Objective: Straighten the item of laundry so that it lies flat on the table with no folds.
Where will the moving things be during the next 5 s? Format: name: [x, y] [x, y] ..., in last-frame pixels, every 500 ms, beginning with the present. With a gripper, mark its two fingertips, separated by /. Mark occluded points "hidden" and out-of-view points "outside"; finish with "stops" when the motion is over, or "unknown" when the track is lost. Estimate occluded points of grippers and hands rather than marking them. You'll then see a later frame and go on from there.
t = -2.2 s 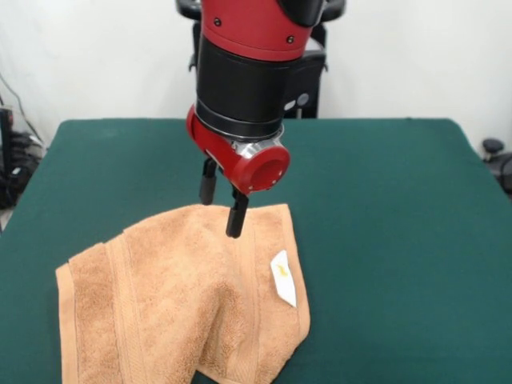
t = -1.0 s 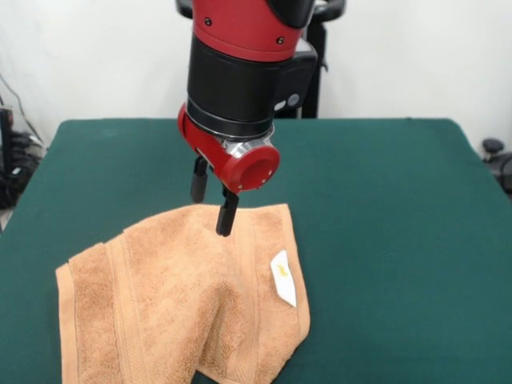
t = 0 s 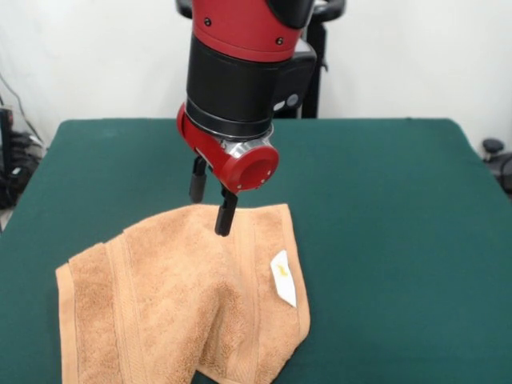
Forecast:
gripper: [218, 232]/[200, 208] [218, 232]/[199, 208] [216, 231]/[197, 206] [216, 230]/[198, 206] [208, 231]/[192, 206] [185, 228]/[171, 204] [189, 226]/[173, 201] [189, 175]/[173, 150] [166, 117]/[152, 93] [161, 109]/[148, 85] [164, 111]/[151, 87]

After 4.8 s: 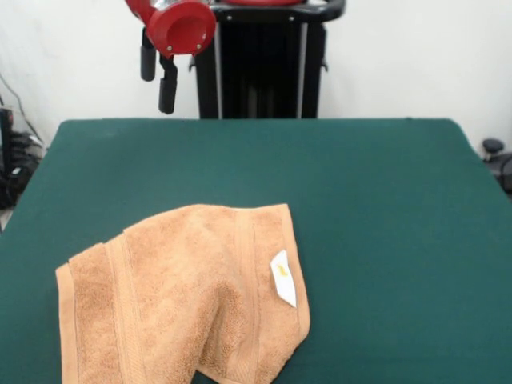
gripper: [164, 111]/[150, 86] [173, 114]/[159, 90] [180, 122]/[165, 99] [183, 141]/[169, 117] [185, 167]/[171, 143] [189, 186]/[175, 162] [195, 199]/[181, 175] [197, 199]/[183, 176] [213, 200]/[198, 177] [210, 200]/[195, 177] [209, 200]/[194, 177]

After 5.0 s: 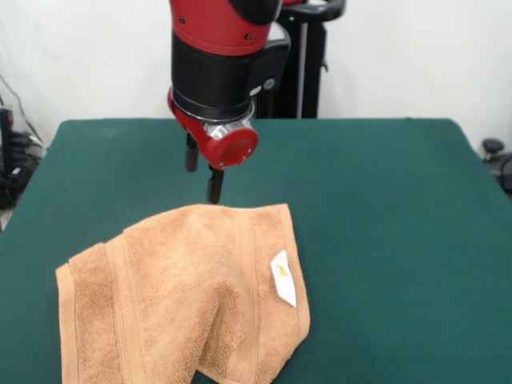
gripper: [209, 200]/[194, 177] [206, 194]/[190, 170] [212, 180]/[193, 156] [213, 161]/[191, 138] [204, 139]/[180, 114] [203, 132]/[178, 107] [197, 128]/[172, 101] [202, 127]/[179, 102] [225, 109]/[202, 87] [274, 99]/[254, 80] [334, 77]/[313, 58]

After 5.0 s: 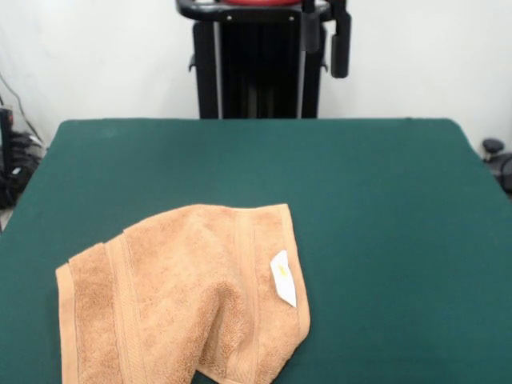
gripper: [335, 76]/[314, 57] [351, 94]/[331, 73] [348, 124]/[329, 101] [314, 165]/[300, 140] [280, 190]/[269, 164] [262, 193]/[252, 167] [261, 181]/[251, 155] [251, 151]/[241, 124] [212, 168]/[204, 141] [177, 214]/[171, 185] [171, 248]/[165, 217]

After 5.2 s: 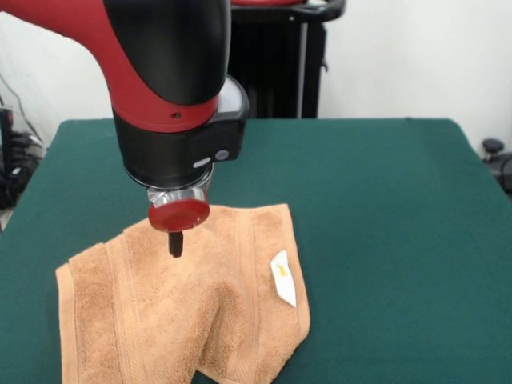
orange towel: [182, 302] [182, 302] [182, 302] [182, 302] [182, 302] [181, 302] [180, 302] [180, 302] [180, 302] [183, 299] [189, 291]
gripper: [173, 252]/[167, 222] [172, 246]/[166, 216] [156, 268]/[151, 239] [158, 276]/[153, 247] [185, 255]/[180, 229] [188, 263]/[182, 237] [181, 270]/[176, 244] [181, 269]/[176, 244] [171, 263]/[170, 240] [194, 225]/[193, 204] [231, 204]/[227, 184]

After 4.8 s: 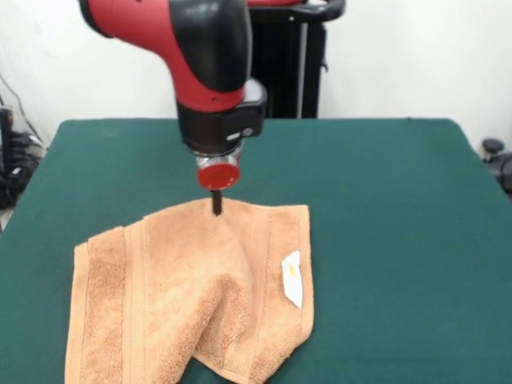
gripper: [221, 208]/[217, 188] [248, 197]/[242, 178] [243, 199]/[238, 179] [204, 221]/[201, 200] [164, 243]/[162, 221] [143, 266]/[141, 243] [151, 252]/[149, 228] [152, 239]/[151, 214] [147, 248]/[146, 222] [134, 252]/[131, 226] [131, 257]/[129, 231]

